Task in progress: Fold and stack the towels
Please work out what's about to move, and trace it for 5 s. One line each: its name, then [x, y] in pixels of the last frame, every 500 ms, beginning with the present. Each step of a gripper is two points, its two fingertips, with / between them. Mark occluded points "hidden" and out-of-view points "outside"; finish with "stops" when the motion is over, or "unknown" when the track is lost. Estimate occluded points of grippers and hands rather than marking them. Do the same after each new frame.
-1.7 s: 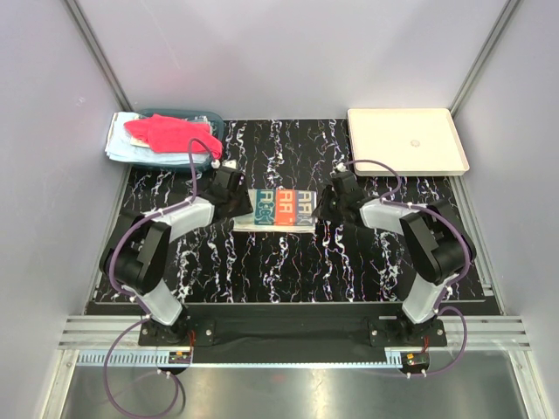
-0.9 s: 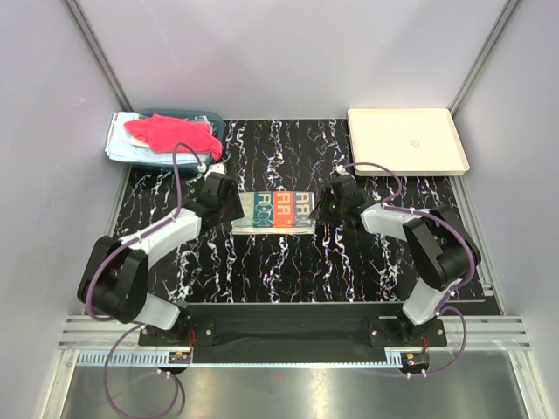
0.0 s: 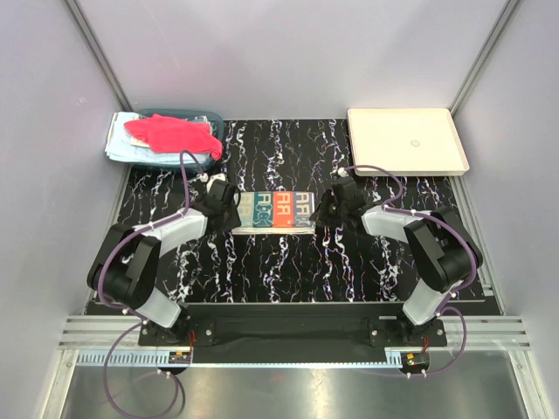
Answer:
robot's left gripper: [229, 225]/[237, 222] [233, 223]/[233, 223] [232, 218]/[232, 218] [230, 218]/[230, 218] [229, 232]/[234, 231] [225, 222]/[238, 219] [224, 213]/[238, 210] [221, 213]/[236, 210] [221, 213]/[236, 210] [221, 213]/[236, 211] [214, 204]/[230, 203]
robot's right gripper: [311, 218]/[315, 220] [313, 219]/[313, 219] [313, 218]/[313, 218] [313, 217]/[313, 217] [310, 227]/[316, 229] [305, 207]/[314, 209] [306, 216]/[316, 218] [304, 216]/[314, 219] [303, 216]/[315, 219] [305, 217]/[309, 218] [316, 209]/[316, 209]

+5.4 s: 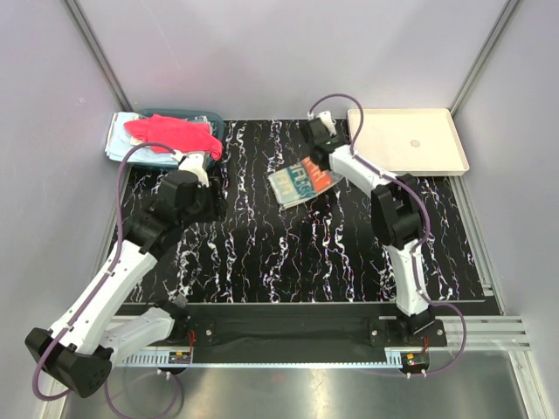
multicoloured lettered towel: [307, 179] [358, 140] [383, 141] [404, 142] stops
red towel: [174, 135] [174, 135] [174, 135] [174, 135] [174, 135] [174, 135] [174, 135] [212, 147] [252, 160] [292, 182] [289, 213]
robot's left gripper: [211, 204]/[227, 204] [215, 207]/[230, 207] [216, 210]/[230, 210] [217, 211]/[232, 211] [214, 199]/[232, 197] [182, 125]/[199, 113] [191, 142]/[200, 136] [188, 120]/[189, 119] [210, 111]/[210, 111] [269, 161]/[270, 161] [265, 225]/[286, 225]
robot's right gripper: [338, 159]/[338, 159] [389, 126]/[389, 126] [415, 135]/[415, 135] [432, 136]/[439, 136] [415, 114]/[443, 122] [319, 164]/[345, 168] [320, 171]/[346, 176] [319, 173]/[345, 178] [319, 171]/[344, 177] [321, 176]/[346, 182] [307, 239]/[331, 241]

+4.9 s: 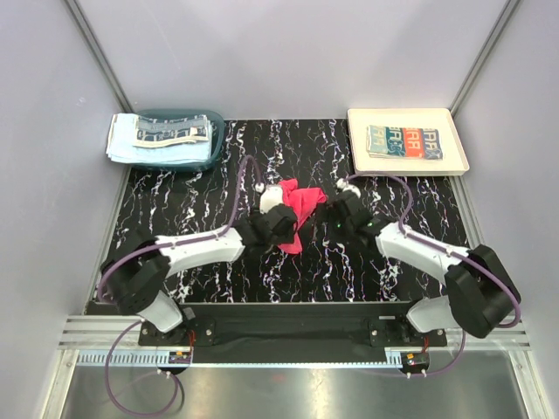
red towel: [289, 213] [289, 213] [289, 213] [288, 215] [286, 216] [285, 215] [285, 216] [290, 232] [291, 237] stops
robot's left gripper: [267, 230]/[288, 230] [238, 229]/[258, 225] [247, 231]/[260, 228] [250, 227]/[255, 225] [247, 224]/[247, 224] [244, 223]/[244, 223] [247, 221]/[247, 221] [249, 258]/[251, 258] [238, 260]/[247, 258] [244, 260]/[255, 259] [251, 261]/[257, 260]
robot's right gripper: [311, 234]/[336, 237] [297, 246]/[312, 248] [304, 239]/[308, 240] [304, 243]/[310, 244] [296, 244]/[304, 245] [297, 245]/[297, 245] [312, 222]/[312, 222] [329, 263]/[329, 263] [327, 263]/[336, 264] [338, 272]/[346, 274] [336, 269]/[348, 274]

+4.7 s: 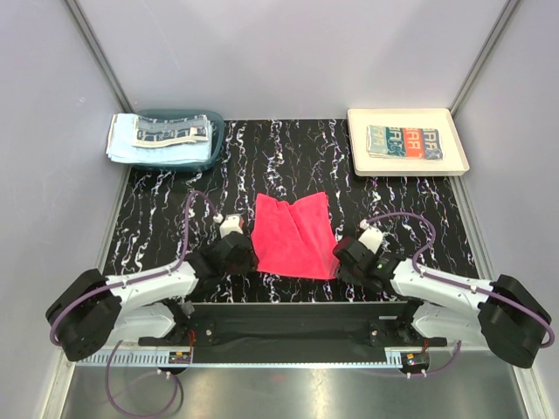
red towel: [293, 238] [292, 238] [292, 237] [291, 226] [287, 205] [283, 181] [282, 166] [278, 158] [273, 150] [275, 149] [275, 195]
robot's left gripper: [246, 261]/[258, 259] [253, 263]/[254, 263] [252, 261]/[252, 261] [254, 221]/[254, 221] [231, 154]/[231, 154] [212, 116]/[212, 116] [197, 109]/[197, 109] [207, 69]/[207, 69] [227, 100]/[227, 100] [216, 137]/[216, 137] [211, 123]/[211, 123]
robot's right gripper: [336, 270]/[348, 275] [334, 266]/[342, 269] [338, 268]/[338, 268] [343, 226]/[343, 226] [353, 138]/[353, 138] [389, 87]/[389, 87] [389, 79]/[389, 79] [339, 61]/[339, 61] [327, 91]/[327, 91] [377, 109]/[377, 109] [375, 106]/[375, 106]

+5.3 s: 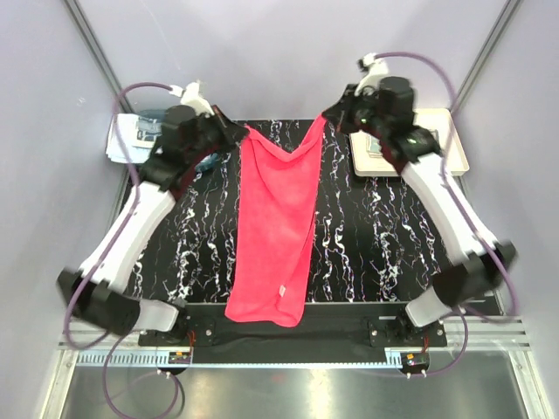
red towel: [275, 227] [277, 210] [279, 210] [293, 220] [290, 231] [286, 223] [282, 203] [283, 192] [282, 207] [282, 216] [282, 218]
robot's left gripper: [245, 129]/[245, 129] [237, 122]/[237, 122] [239, 134]/[239, 134] [196, 174]/[196, 174] [185, 184]/[185, 184] [215, 152]/[215, 152] [231, 113]/[231, 113] [236, 120]/[236, 120] [240, 142]/[240, 142] [246, 180]/[246, 180] [244, 199]/[244, 199]
robot's right gripper: [325, 114]/[325, 114] [330, 116]/[330, 116] [347, 122]/[347, 122] [396, 154]/[396, 154] [402, 169]/[402, 169] [371, 142]/[371, 142] [335, 110]/[335, 110] [334, 107]/[334, 107] [334, 143]/[334, 143] [335, 187]/[335, 187] [331, 208]/[331, 208]

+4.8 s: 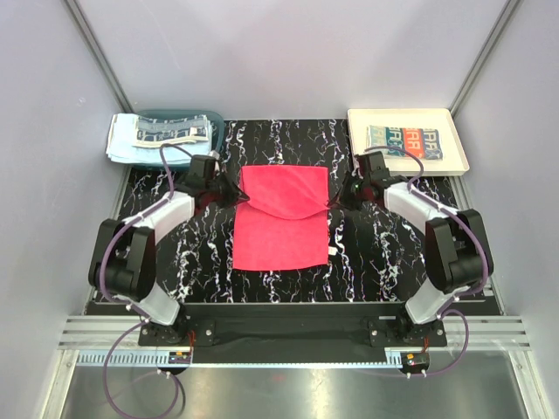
red towel: [282, 217] [282, 220] [282, 222] [282, 223] [282, 225] [281, 227] stops
robot's left gripper: [247, 198]/[247, 198] [239, 204]/[239, 204] [236, 212]/[236, 212] [233, 219]/[233, 219] [231, 222]/[231, 222] [230, 229]/[230, 229] [231, 235]/[231, 235] [233, 252]/[233, 252] [235, 260]/[235, 260] stops
robot's right gripper: [329, 206]/[329, 206] [334, 209]/[334, 209] [333, 220]/[333, 220] [331, 226]/[331, 226] [329, 230]/[329, 230] [330, 234]/[330, 234] [331, 239]/[331, 239] [332, 252]/[332, 252] [330, 260]/[330, 260] stops

